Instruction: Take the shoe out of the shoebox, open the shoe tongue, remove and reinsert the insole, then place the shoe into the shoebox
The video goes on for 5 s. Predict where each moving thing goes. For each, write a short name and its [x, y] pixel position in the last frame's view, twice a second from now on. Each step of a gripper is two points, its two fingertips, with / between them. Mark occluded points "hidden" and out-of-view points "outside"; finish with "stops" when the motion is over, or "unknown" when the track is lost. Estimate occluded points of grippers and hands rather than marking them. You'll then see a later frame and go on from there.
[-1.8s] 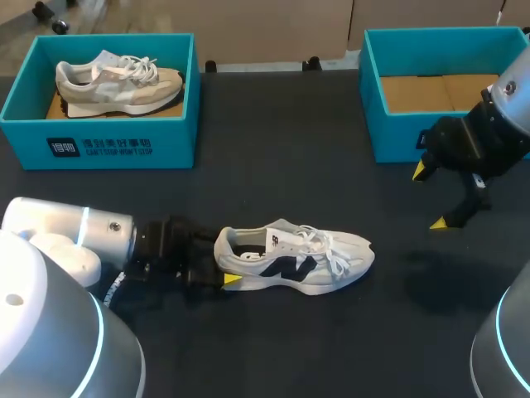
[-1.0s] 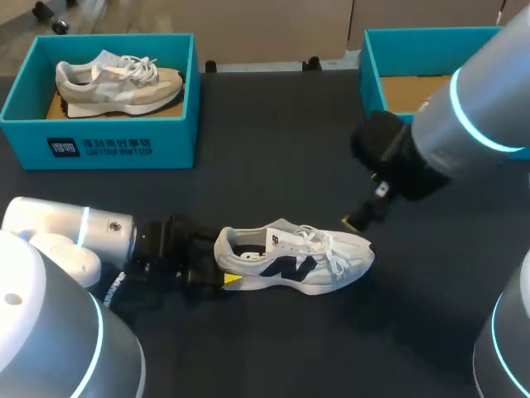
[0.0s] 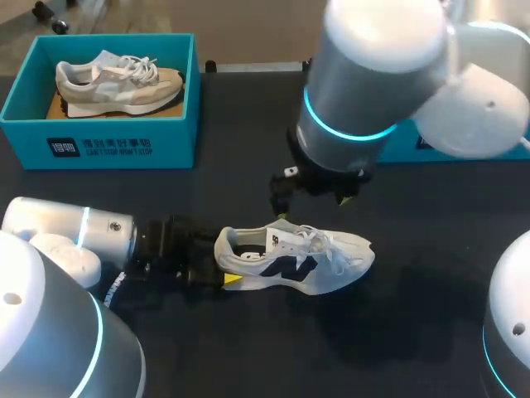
robot's right gripper: [285, 214]/[334, 201] [277, 208]/[328, 199] [265, 216]/[315, 211] [255, 234]/[302, 228] [247, 242]/[294, 236] [246, 244]/[292, 236] [254, 247]/[298, 238] [264, 252]/[308, 243] [288, 243]/[314, 236] [318, 236]/[319, 236] [345, 237]/[346, 236]

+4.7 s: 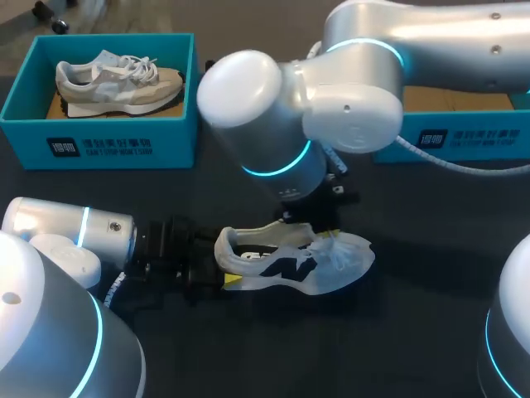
robot's right gripper: [332, 234]/[334, 234] [349, 244]/[351, 243] [348, 250]/[372, 249] [331, 224]/[378, 221] [309, 204]/[357, 191] [305, 201]/[351, 185] [291, 217]/[327, 184] [290, 206]/[295, 191] [289, 210]/[289, 210] [291, 211]/[291, 211] [278, 221]/[278, 221]

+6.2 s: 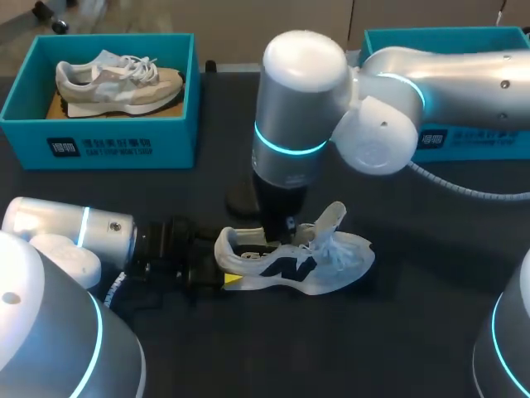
black insole: [294, 261] [294, 261] [294, 261] [294, 261] [294, 260] [294, 260] [294, 255] [294, 249] [290, 239] [283, 229] [280, 234]
robot's right gripper: [270, 241]/[270, 241] [271, 249]/[271, 249] [281, 250]/[281, 250] [280, 248]/[280, 242] [277, 255]/[276, 242] [273, 260]/[272, 257] [275, 260]/[275, 259] [286, 239]/[286, 239] [280, 220]/[280, 220] [271, 205]/[271, 205] [262, 209]/[257, 198]

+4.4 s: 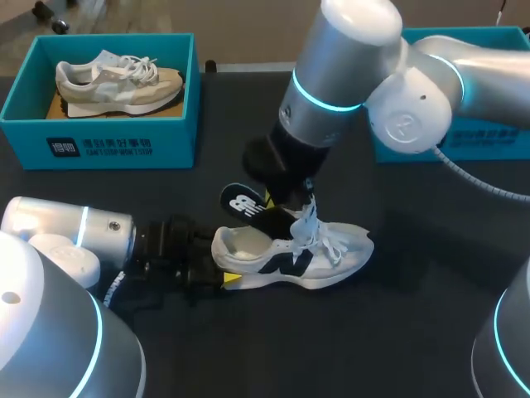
black insole: [284, 230] [280, 234] [280, 234] [280, 234] [280, 234] [280, 234] [280, 234] [279, 232] [275, 228] [272, 223] [268, 217]
robot's right gripper: [271, 206]/[271, 206] [262, 207]/[259, 201] [265, 217]/[253, 183] [268, 220]/[255, 182] [263, 218]/[262, 185] [259, 219]/[262, 197] [258, 226]/[260, 212] [253, 223]/[254, 215] [250, 220]/[250, 217] [244, 208]/[244, 207] [239, 189]/[239, 189]

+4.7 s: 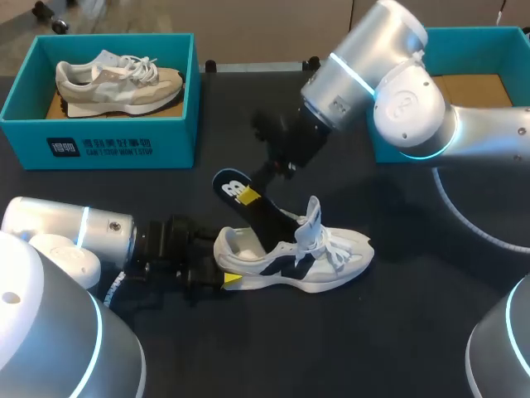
black insole: [271, 221] [266, 214] [265, 212] [265, 212] [263, 208] [258, 182] [251, 145] [257, 105] [261, 95] [279, 84] [293, 87]
robot's right gripper: [242, 201]/[242, 201] [238, 185]/[238, 184] [239, 185]/[239, 184] [239, 185]/[239, 184] [238, 184]/[238, 183] [229, 157]/[229, 156] [225, 118]/[225, 117] [231, 71]/[231, 70] [237, 61]/[237, 60] [253, 38]/[253, 38] [262, 26]/[262, 27]

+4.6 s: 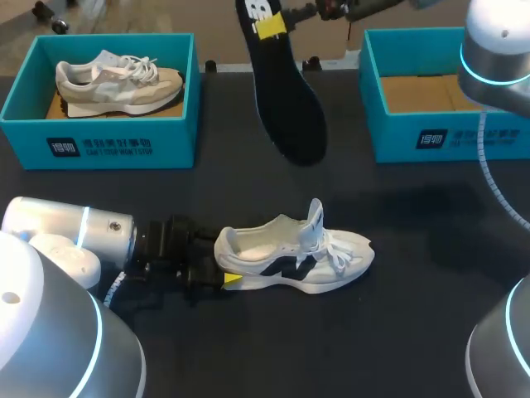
black insole: [283, 81] [295, 89] [307, 96] [319, 98] [329, 96] [337, 98] [335, 117] [340, 123] [335, 136] [331, 142] [326, 149]
robot's right gripper: [258, 33]/[258, 33] [264, 30]/[265, 30] [285, 45]/[285, 46] [289, 49]/[289, 49] [317, 37]/[317, 38] [317, 31]/[317, 32] [313, 50]/[313, 51] [318, 53]/[318, 54] [314, 71]/[314, 71] [303, 77]/[303, 77] [302, 80]/[302, 81]

